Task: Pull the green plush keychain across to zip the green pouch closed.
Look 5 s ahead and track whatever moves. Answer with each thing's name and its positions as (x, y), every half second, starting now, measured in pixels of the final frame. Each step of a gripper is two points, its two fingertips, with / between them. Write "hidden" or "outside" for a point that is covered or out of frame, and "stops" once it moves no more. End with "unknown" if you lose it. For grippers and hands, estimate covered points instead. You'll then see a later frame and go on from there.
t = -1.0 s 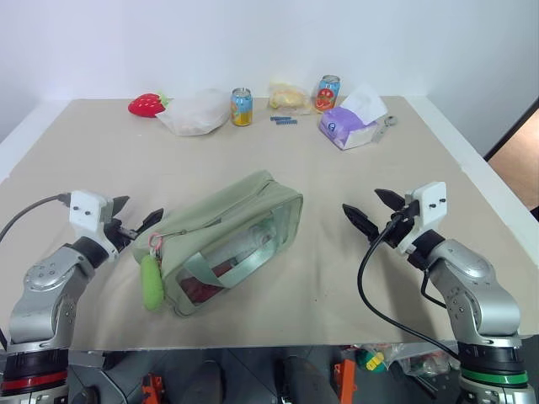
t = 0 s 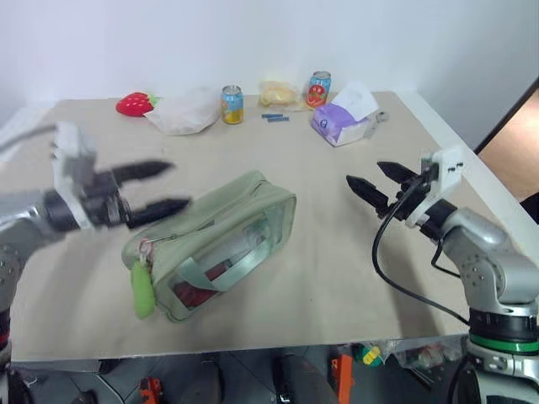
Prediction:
green pouch with clear window: (211, 245) (207, 244) (207, 244) (220, 236) (253, 220) (275, 208) (272, 205) stops
green plush ring keychain: (142, 289) (138, 289) (138, 289) (133, 262) (171, 230) (199, 203) (195, 199) (194, 193) (200, 172) (223, 159) (241, 164)
left gripper: (175, 165)/(191, 201) (194, 186)/(207, 224) (197, 183)/(212, 220) (199, 171)/(216, 209) (198, 167)/(216, 203) (195, 171)/(213, 203) (187, 187)/(209, 211) (184, 188)/(206, 206) (195, 170)/(203, 178) (218, 156)/(224, 163) (229, 156)/(241, 173)
right gripper: (376, 162)/(346, 176) (287, 180)/(287, 226) (280, 186)/(277, 212) (287, 188)/(283, 196) (321, 181)/(316, 189) (345, 182)/(339, 190) (342, 184)/(335, 191) (339, 184)/(333, 191) stops

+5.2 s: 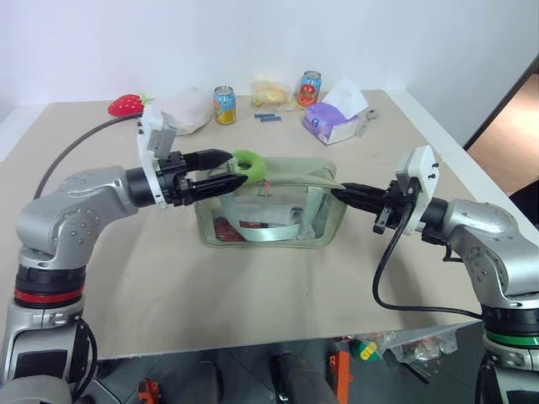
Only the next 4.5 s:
green pouch with clear window: (270, 202) (269, 202) (268, 202) (272, 202) (277, 202) (277, 202) (279, 196) (279, 187) (275, 182) (274, 187)
green plush ring keychain: (248, 167) (245, 167) (243, 167) (248, 168) (253, 167) (254, 159) (285, 137) (342, 129) (375, 164) (350, 209)
left gripper: (233, 156)/(248, 177) (215, 171)/(230, 190) (202, 194)/(211, 202) (207, 192)/(212, 196) (212, 192)/(216, 196) (211, 190)/(216, 194) (214, 180)/(219, 184) (215, 172)/(219, 175) stops
right gripper: (338, 183)/(330, 191) (336, 182)/(328, 190) (336, 182)/(327, 189) (307, 166)/(295, 197) (259, 145)/(253, 184) (256, 153)/(253, 168) (289, 134)/(285, 142) (346, 124)/(343, 130) (378, 161)/(374, 165) (350, 205)/(344, 209)

